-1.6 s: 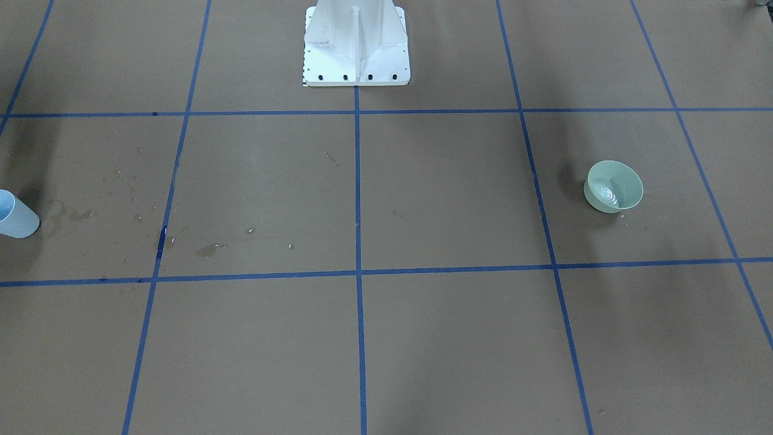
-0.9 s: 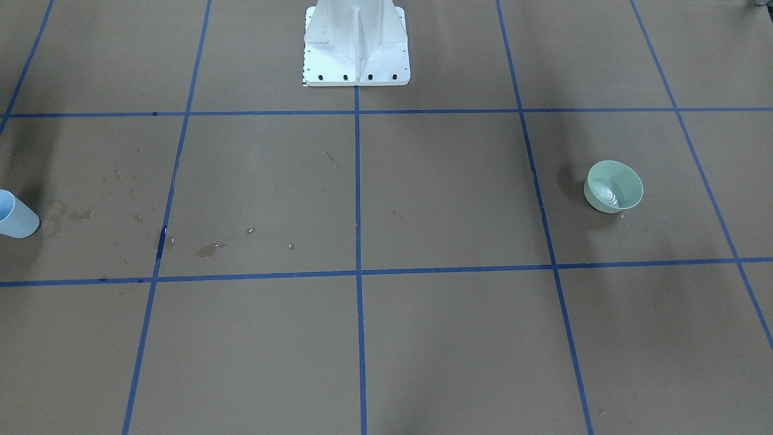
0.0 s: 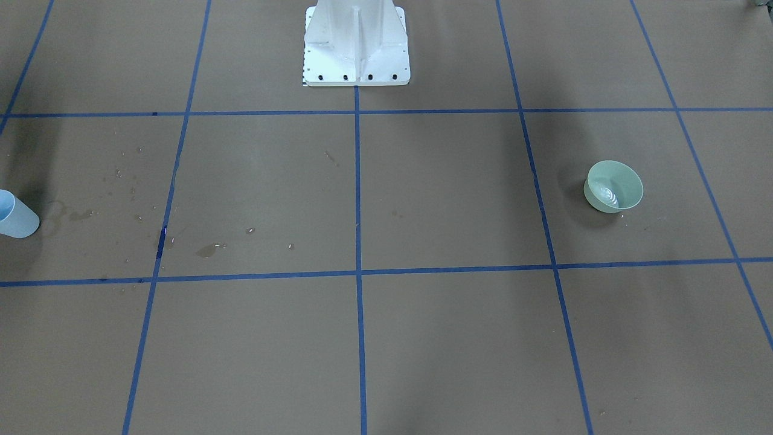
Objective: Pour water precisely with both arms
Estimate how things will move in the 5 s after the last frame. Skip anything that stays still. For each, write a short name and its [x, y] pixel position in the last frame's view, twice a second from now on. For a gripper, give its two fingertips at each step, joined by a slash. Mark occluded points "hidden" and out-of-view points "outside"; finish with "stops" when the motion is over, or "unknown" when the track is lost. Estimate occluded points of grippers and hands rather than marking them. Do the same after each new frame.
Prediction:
pale green bowl: [614, 187] [614, 187] [614, 187] [614, 187] [614, 187] [614, 187] [614, 187] [610, 186] [600, 183] [567, 181] [474, 198]
robot's left gripper: outside [751, 160]/[715, 166] [688, 169]/[653, 169] [668, 176]/[633, 175] [663, 187]/[628, 187] [656, 188]/[623, 187] [643, 188]/[623, 188] [632, 189]/[626, 188] [622, 182]/[621, 182] [591, 182]/[590, 182] [508, 189]/[508, 190]

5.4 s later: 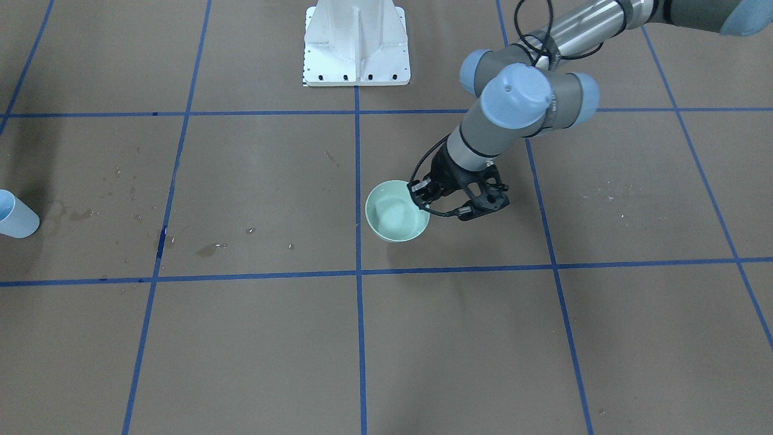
pale green bowl: [397, 211] [383, 218] [369, 224] [355, 230] stops
robot's left gripper: [423, 203]/[423, 203] [381, 217]/[380, 217] [381, 218]/[379, 219] [391, 214]/[367, 221] [416, 207]/[378, 218] [440, 196]/[403, 208] [448, 192]/[411, 204] [450, 192]/[414, 204] [455, 191]/[419, 203] [460, 190]/[424, 202] [460, 189]/[425, 202]
robot's right gripper: outside outside outside outside outside outside [28, 163]/outside [12, 172]/outside [32, 175]/outside [35, 187]/outside [37, 204]/outside

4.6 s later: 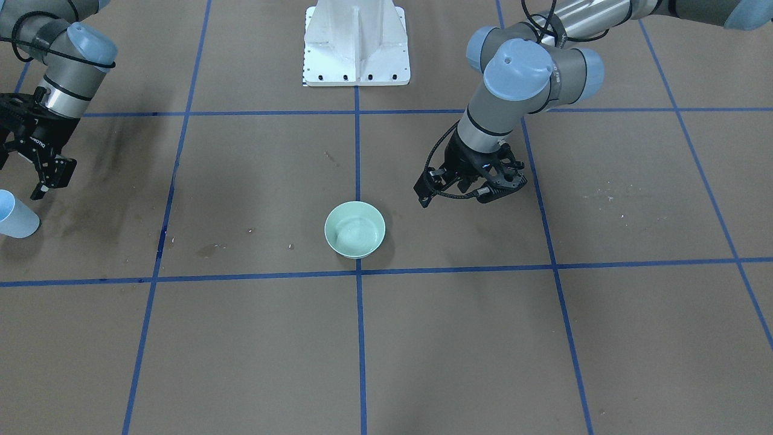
robot's right gripper: [34, 191]/outside [38, 206]/[0, 180] [37, 211]/[1, 185] [32, 213]/outside [29, 214]/outside [28, 215]/outside [31, 219]/outside [28, 229]/outside [19, 230]/outside [13, 231]/outside [9, 232]/outside

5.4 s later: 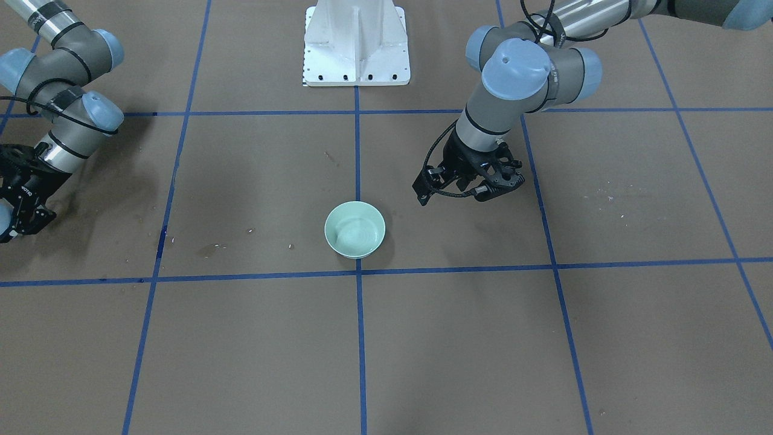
light blue cup: [0, 219] hidden hidden hidden [126, 209] [176, 190] [230, 169] [283, 148] [293, 163] [302, 180] [310, 188]
robot's left gripper: [459, 188]/[423, 200] [458, 188]/[423, 200] [472, 186]/[435, 196] [520, 177]/[478, 185] [551, 177]/[508, 184] [555, 179]/[512, 186] [561, 181]/[518, 189] [564, 181]/[521, 189] stops
robot's right gripper: [0, 233]/outside outside outside [32, 241]/outside [154, 221]/[108, 217] [253, 182]/[214, 187] [290, 159]/[254, 168] [308, 150]/[276, 164] [312, 170]/[281, 184] [318, 180]/[288, 195] [329, 180]/[300, 196]

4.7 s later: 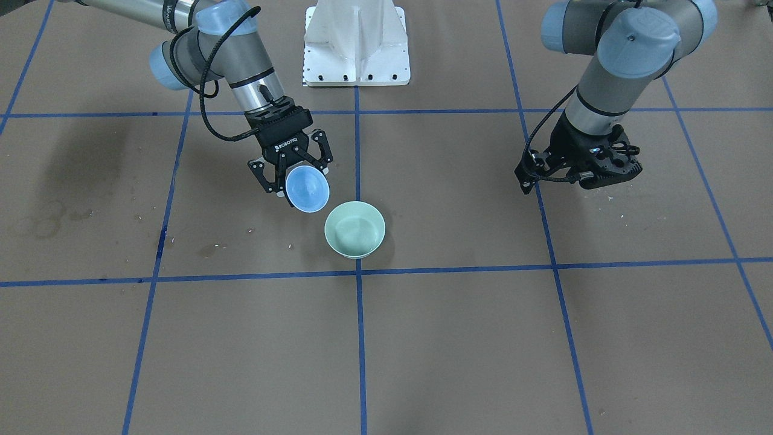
light blue cup: [306, 187] [313, 189] [321, 191] [328, 196] [331, 199] [329, 199] [328, 200] [329, 199] [333, 198] [338, 198] [339, 196]
robot's right gripper: [323, 181]/[293, 197] [328, 181]/[299, 197] [334, 183]/[306, 198] [342, 183]/[315, 199] [338, 186]/[312, 203] [341, 183]/[315, 199] [332, 184]/[307, 200] [330, 182]/[305, 198] [334, 181]/[309, 197] stops

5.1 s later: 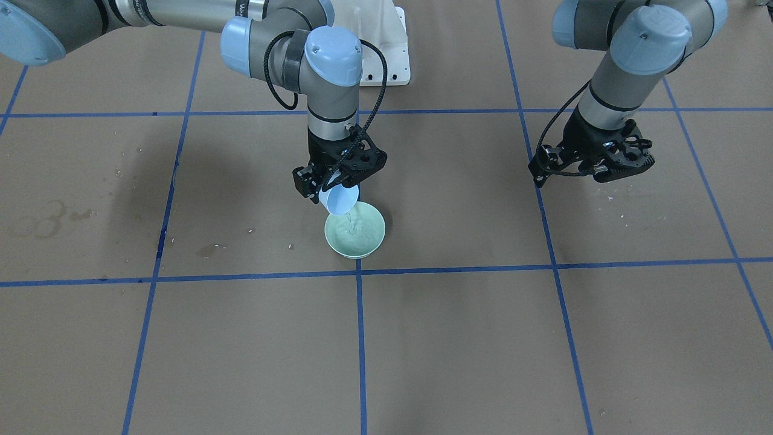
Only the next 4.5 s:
light blue cup: [339, 196] [338, 194] [328, 191] [258, 184] [166, 181] [50, 184] [1, 190] [3, 196] [15, 194] [28, 192]
robot's right gripper: [338, 176]/[313, 192] [340, 173]/[315, 190] [341, 177]/[314, 195] [306, 176]/[275, 194] [195, 174]/[157, 187] [59, 184]/[16, 187] outside [19, 204]/outside [39, 202]/[3, 193] [51, 200]/[16, 190]

